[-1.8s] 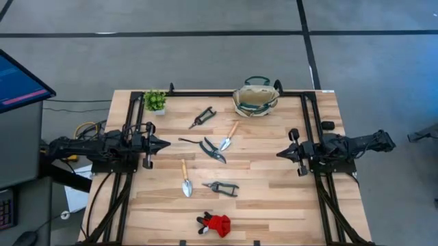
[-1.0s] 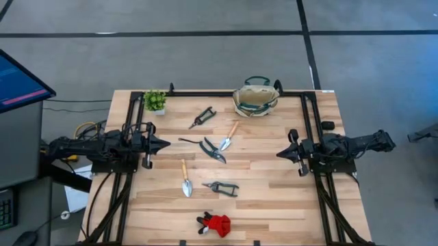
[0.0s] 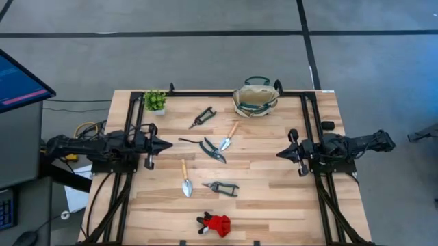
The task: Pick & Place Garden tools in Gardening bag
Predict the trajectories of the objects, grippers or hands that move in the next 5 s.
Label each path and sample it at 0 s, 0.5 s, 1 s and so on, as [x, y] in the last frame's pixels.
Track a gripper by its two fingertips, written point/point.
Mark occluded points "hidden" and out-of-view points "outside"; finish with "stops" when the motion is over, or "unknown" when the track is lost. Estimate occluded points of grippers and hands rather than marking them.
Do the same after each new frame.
robot's left gripper: [173, 145]/[173, 145] [173, 145]/[173, 145] [173, 145]/[173, 145] [173, 145]/[173, 145] [173, 145]/[173, 145] [173, 145]/[173, 145] [183, 143]/[183, 143] [186, 142]/[186, 142] [186, 138]/[186, 138] [192, 145]/[192, 145] [196, 148]/[196, 148]
robot's right gripper: [277, 155]/[277, 155] [277, 155]/[277, 155] [277, 155]/[277, 154] [277, 155]/[277, 155] [277, 153]/[277, 153] [278, 150]/[278, 150] [274, 146]/[274, 146] [269, 146]/[269, 146] [262, 146]/[262, 146] stops

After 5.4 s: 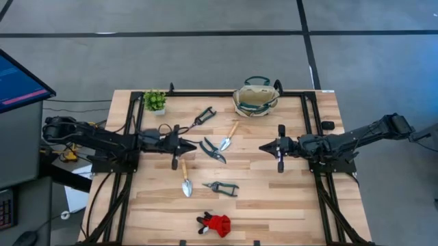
robot's left gripper: [197, 148]/[197, 148] [201, 151]/[201, 151] [205, 155]/[205, 155] [205, 149]/[205, 149] [207, 152]/[207, 152] [207, 150]/[206, 154] [207, 148]/[206, 155] [207, 148]/[206, 156] [206, 151]/[205, 157] stops

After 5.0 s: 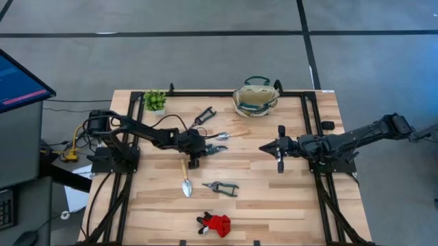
green curved pruning shears: [212, 150] [214, 155] [218, 129] [224, 125] [230, 122] [231, 121] [231, 121] [230, 121] [229, 122] [230, 116] [236, 109]
robot's left gripper: [205, 154]/[205, 155] [207, 158]/[207, 159] [212, 133]/[212, 135] [220, 126]/[221, 128] [227, 124]/[227, 125] [227, 124]/[227, 125] [226, 124]/[226, 126] [225, 123]/[226, 125] [225, 123]/[226, 126] [225, 122]/[226, 125] [222, 118]/[225, 127]
robot's right gripper: [259, 148]/[259, 148] [259, 148]/[259, 148] [259, 148]/[259, 148] [260, 135]/[260, 135] [253, 127]/[253, 126] [237, 126]/[240, 120] [232, 118]/[235, 113] [233, 116]/[234, 115] [234, 115]/[234, 115] [235, 113]/[235, 113] [240, 106]/[240, 106]

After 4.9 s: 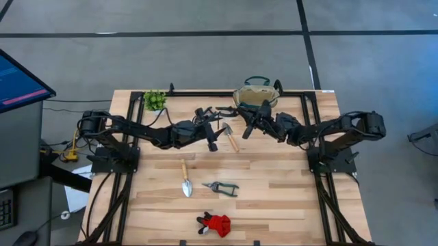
green curved pruning shears: [233, 111] [249, 98] [261, 83] [259, 91] [256, 103] [255, 106] stops
robot's left gripper: [223, 118]/[226, 127] [217, 125]/[219, 129] [203, 125]/[203, 125] [197, 125]/[197, 125] stops
robot's right gripper: [237, 108]/[238, 108] [256, 94]/[256, 94] [271, 81]/[271, 81] [263, 87]/[263, 87] [259, 94]/[259, 94] [258, 96]/[259, 95] [258, 89]/[262, 87] [267, 88]/[268, 86] [258, 116]/[258, 116] [253, 125]/[253, 125] [249, 132]/[249, 132]

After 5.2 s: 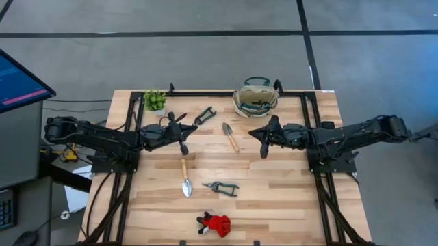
robot's left gripper: [198, 127]/[198, 127] [201, 139]/[201, 139] [199, 135]/[199, 135] [199, 135]/[199, 135] [200, 149]/[200, 149] [201, 170]/[201, 170] [206, 199]/[206, 199] [198, 218]/[198, 218] [204, 219]/[204, 219] [204, 217]/[202, 222] [203, 217]/[200, 225]
robot's right gripper: [249, 132]/[249, 132] [248, 144]/[248, 144] stops

